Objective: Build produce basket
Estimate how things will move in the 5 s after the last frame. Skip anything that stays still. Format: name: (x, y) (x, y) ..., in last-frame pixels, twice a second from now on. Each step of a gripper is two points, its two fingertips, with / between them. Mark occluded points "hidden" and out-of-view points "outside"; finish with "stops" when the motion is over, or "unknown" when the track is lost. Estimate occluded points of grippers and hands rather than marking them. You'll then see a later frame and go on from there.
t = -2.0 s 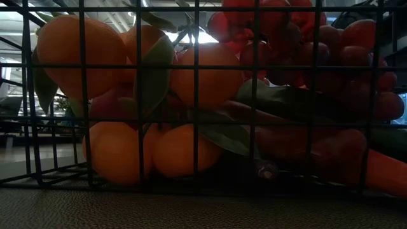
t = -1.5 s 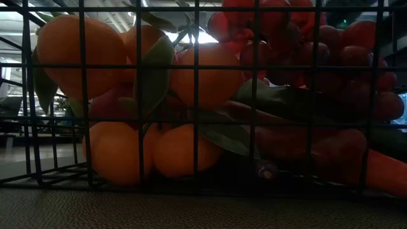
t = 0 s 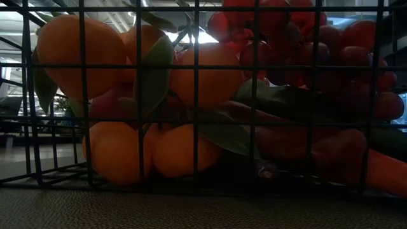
dark grape bunch: hidden hidden hidden (308, 13) (298, 35) (296, 44) (329, 39) (347, 34) stops
left gripper: outside outside outside outside outside outside outside outside outside (154, 37)/(167, 33) (171, 44)/(182, 39)

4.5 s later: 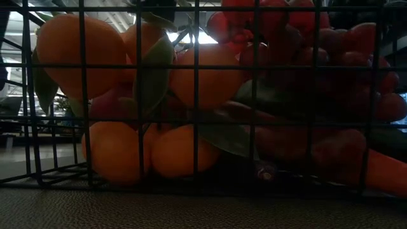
left gripper: (154, 37)/(167, 33) (171, 44)/(182, 39) (187, 52)/(198, 45) (194, 56)/(204, 48) (186, 56)/(196, 48) (180, 55)/(190, 48) (179, 54)/(189, 47) (180, 54)/(190, 46) (184, 53)/(194, 45) (204, 49)/(213, 40) (207, 38)/(215, 29)

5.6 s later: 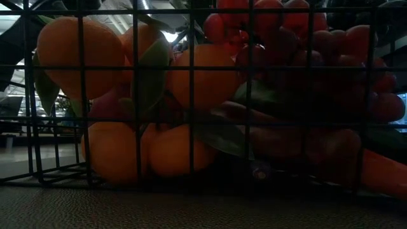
left gripper: (203, 51)/(212, 42) (79, 41)/(89, 33) outside outside outside outside outside outside outside outside outside

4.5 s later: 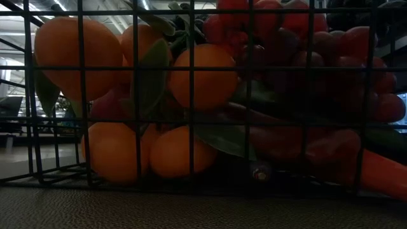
dark grape bunch: hidden hidden (41, 2) (38, 3) (35, 5) (30, 9) (20, 20) (19, 24) stops

